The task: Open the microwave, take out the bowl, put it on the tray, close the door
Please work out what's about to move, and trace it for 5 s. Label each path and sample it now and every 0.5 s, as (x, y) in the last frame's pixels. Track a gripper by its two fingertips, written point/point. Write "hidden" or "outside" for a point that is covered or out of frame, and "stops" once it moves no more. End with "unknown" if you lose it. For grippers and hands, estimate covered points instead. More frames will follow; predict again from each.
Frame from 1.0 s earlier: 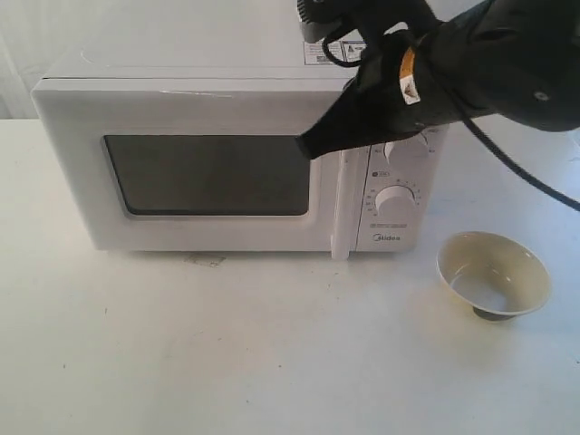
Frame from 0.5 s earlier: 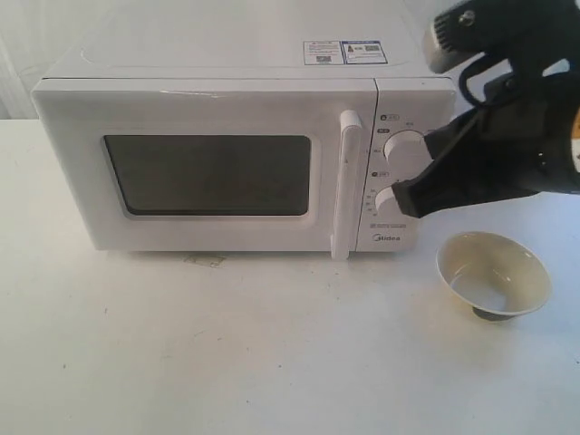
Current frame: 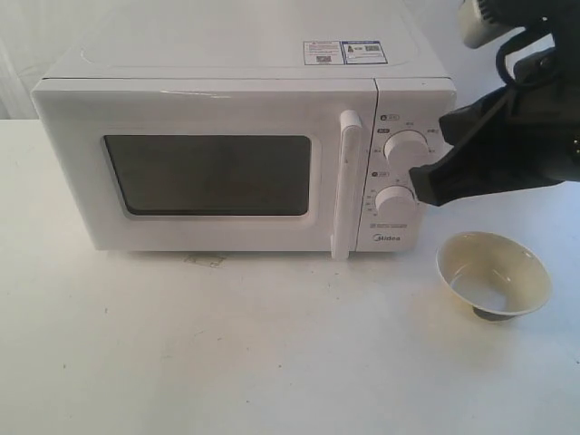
robot's right gripper: (445, 125)/(445, 125) (466, 127)/(466, 127) outside outside outside outside outside outside stops

